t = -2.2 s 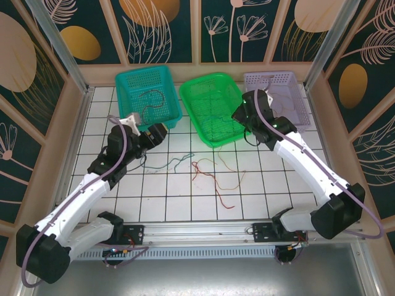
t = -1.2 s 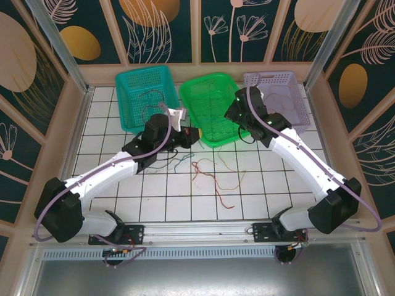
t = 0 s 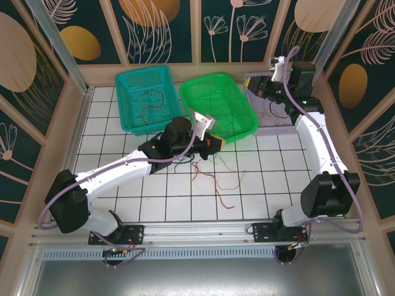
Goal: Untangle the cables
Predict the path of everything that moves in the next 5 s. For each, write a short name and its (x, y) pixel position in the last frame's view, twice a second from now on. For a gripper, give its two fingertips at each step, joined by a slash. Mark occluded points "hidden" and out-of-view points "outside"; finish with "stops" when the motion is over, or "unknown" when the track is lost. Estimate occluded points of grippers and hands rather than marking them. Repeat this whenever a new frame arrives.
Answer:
green cable: (233, 120) (240, 110) (234, 111) (228, 112) (219, 115) (214, 117) stops
robot's left gripper: (224, 144)/(224, 144) (224, 144)/(224, 144) (214, 151)/(225, 157) (162, 129)/(177, 125) (159, 135)/(172, 130) (158, 136)/(171, 131) (146, 153)/(159, 144) (169, 167)/(173, 155) (176, 162)/(178, 154) (177, 161)/(177, 157) (177, 160)/(177, 160)
robot's right gripper: (247, 81)/(248, 81) (255, 78)/(255, 78) (273, 61)/(274, 61) (267, 81)/(267, 81) (241, 106)/(241, 106) (243, 112)/(242, 119) (242, 98)/(243, 111) (224, 133)/(232, 140) (229, 131)/(238, 136) stops

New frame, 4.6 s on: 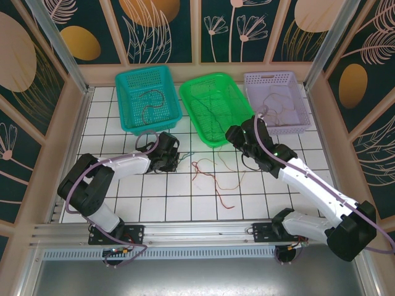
green cable: (173, 162) (173, 162) (179, 158) (184, 153) (189, 151) (193, 149) (197, 139) (203, 124) (210, 113) (212, 122) (202, 132)
robot's left gripper: (177, 160)/(177, 158) (176, 159)/(176, 159) (180, 148)/(180, 148) (187, 147)/(187, 147) (187, 147)/(187, 147) (181, 150)/(181, 150) (192, 148)/(192, 148) (191, 141)/(191, 141) (163, 140)/(165, 127) (158, 141)/(169, 128) (158, 149)/(172, 136)
robot's right gripper: (231, 132)/(239, 137) (226, 134)/(235, 139) (201, 139)/(211, 141) (191, 150)/(200, 151) (193, 150)/(193, 150) (205, 136)/(205, 136) (209, 118)/(210, 118) (212, 101)/(212, 101) (221, 93)/(221, 93) (221, 103)/(221, 103) (212, 114)/(212, 114)

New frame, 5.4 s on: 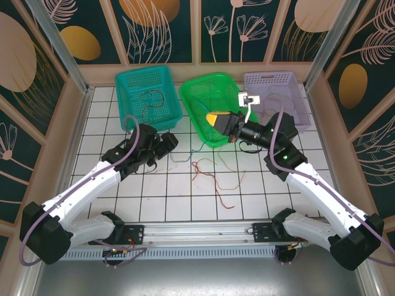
green cable: (197, 139) (196, 139) (194, 141) (195, 149) (214, 142) (218, 133) (217, 124) (216, 117) (214, 118) stops
robot's left gripper: (159, 153)/(174, 141) (161, 155)/(174, 146) (162, 150)/(162, 150) (148, 149)/(148, 148) (158, 142)/(154, 126) (149, 126)/(150, 108) (155, 137)/(160, 121) (156, 142)/(161, 127) (158, 143)/(163, 128) (159, 144)/(165, 129) (169, 162)/(176, 153)
robot's right gripper: (208, 116)/(208, 116) (209, 116)/(209, 116) (214, 118)/(214, 118) (237, 134)/(237, 134) (244, 121)/(244, 121) (258, 100)/(258, 100) (247, 92)/(247, 92) (238, 109)/(238, 109) (234, 105)/(240, 114) (236, 105)/(245, 113) (222, 152)/(233, 155)

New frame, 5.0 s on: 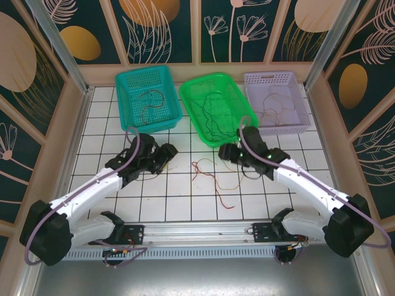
red cable: (210, 182) (210, 182) (210, 182) (212, 179) (214, 176) (215, 172) (214, 169) (211, 168) (205, 161) (198, 154) (193, 158)
orange cable: (223, 171) (223, 171) (223, 171) (223, 170) (223, 168) (222, 167) (221, 166) (219, 165) (215, 163) (210, 161) (207, 163)
robot's left gripper: (168, 162)/(176, 152) (187, 181)/(194, 177) (190, 179)/(200, 178) (192, 179)/(197, 179) (191, 169)/(191, 169) (170, 159)/(170, 159) (182, 167)/(193, 162) (188, 167)/(196, 162) (191, 166)/(191, 166) (174, 138)/(174, 138) (164, 139)/(164, 139)
robot's right gripper: (222, 151)/(233, 153) (233, 174)/(241, 180) (215, 179)/(222, 180) (212, 180)/(217, 181) (219, 179)/(219, 179) (222, 174)/(222, 174) (219, 170)/(219, 170) (217, 171)/(217, 171) (217, 170)/(217, 170) (216, 164)/(216, 164) (213, 167)/(213, 167)

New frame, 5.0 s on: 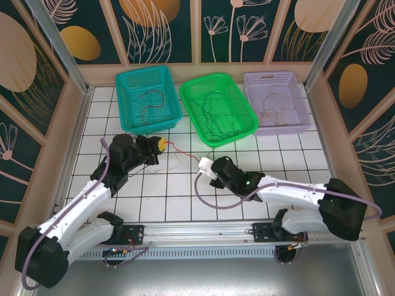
red cable: (193, 158) (190, 158) (191, 152) (201, 139) (206, 142) (213, 142) (220, 142) (225, 142) (226, 141) (225, 139) (222, 139)
orange cable: (207, 163) (207, 164) (209, 161) (218, 150) (225, 154) (231, 159) (237, 163) (242, 165) (244, 164) stops
robot's left gripper: (164, 139)/(164, 139) (162, 136)/(162, 136) (169, 125)/(169, 125) (172, 123)/(172, 123) (175, 124)/(175, 124) (181, 135)/(181, 135) (196, 153)/(196, 153) (186, 151)/(195, 152) (192, 138)/(192, 124) (205, 139)/(202, 123) (196, 140)/(194, 127)
robot's right gripper: (213, 167)/(213, 167) (207, 169)/(207, 169) (204, 172)/(207, 167) (190, 146)/(200, 142) (188, 130)/(189, 146) (195, 127)/(195, 129) (210, 127)/(210, 127) (229, 129)/(229, 129) (231, 127)/(231, 127) (218, 122)/(218, 122) (216, 122)/(215, 122)

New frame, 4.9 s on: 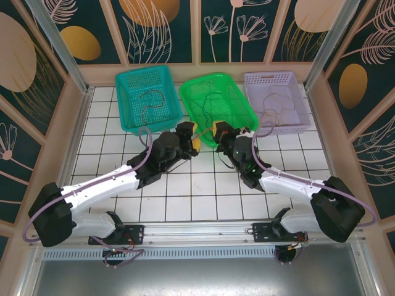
red cable: (222, 139) (222, 139) (220, 140) (220, 139) (224, 134) (219, 122) (215, 116) (209, 117) (190, 110) (148, 90) (145, 102)
orange cable: (245, 163) (245, 163) (248, 165) (252, 167) (261, 173) (263, 173) stops
robot's left gripper: (198, 139)/(195, 125) (189, 140)/(189, 135) (182, 134)/(182, 134) (176, 123)/(176, 123) (161, 126)/(166, 114) (181, 113)/(192, 110) (190, 122)/(201, 129) (195, 126)/(197, 128) (181, 119)/(181, 119) (138, 99)/(138, 99) (141, 103)/(141, 103)
robot's right gripper: (216, 122)/(216, 122) (214, 123)/(214, 124) (211, 130)/(211, 131) (206, 127)/(206, 127) (212, 123)/(212, 124) (202, 113)/(203, 113) (194, 115)/(195, 116) (193, 118)/(193, 119) (211, 92)/(220, 102) (228, 85)/(238, 95) (229, 93)/(238, 102)

